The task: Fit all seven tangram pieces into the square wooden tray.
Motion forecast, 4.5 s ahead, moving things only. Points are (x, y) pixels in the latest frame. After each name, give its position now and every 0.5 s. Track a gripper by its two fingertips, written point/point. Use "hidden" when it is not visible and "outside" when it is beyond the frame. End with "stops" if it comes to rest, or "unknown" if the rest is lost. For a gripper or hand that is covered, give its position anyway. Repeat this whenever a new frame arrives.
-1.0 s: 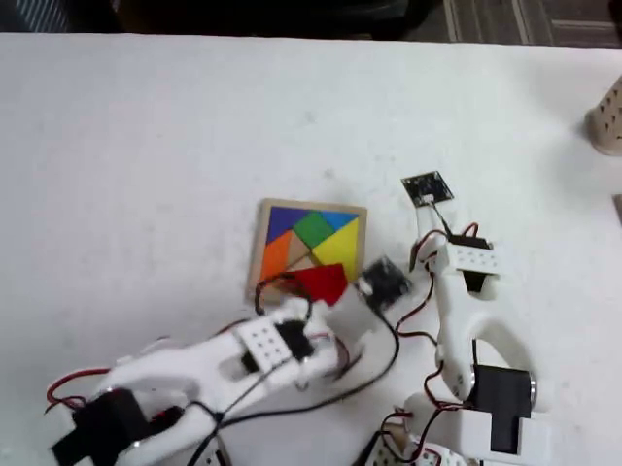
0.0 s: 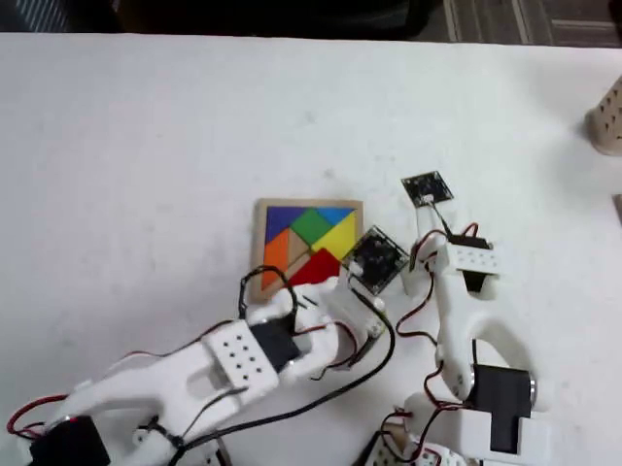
red triangle tangram piece: (322, 277) (322, 276) (315, 276) (311, 277) stops
left gripper: (348, 303)/(336, 310) (346, 299)/(335, 306) (328, 275)/(318, 282) (321, 269)/(310, 276) (322, 277)/(312, 284) (289, 241)/(274, 247) (196, 243)/(176, 251) (168, 258)/(149, 264) (159, 273)/(144, 276) (151, 288)/(139, 288)
right gripper: (418, 283)/(407, 289) (418, 283)/(407, 289) (418, 283)/(407, 289) (418, 283)/(407, 289) (418, 283)/(407, 289) (417, 288)/(406, 294) (413, 295)/(402, 301) (411, 303)/(399, 309) (410, 312)/(398, 319) (408, 321)/(397, 328)

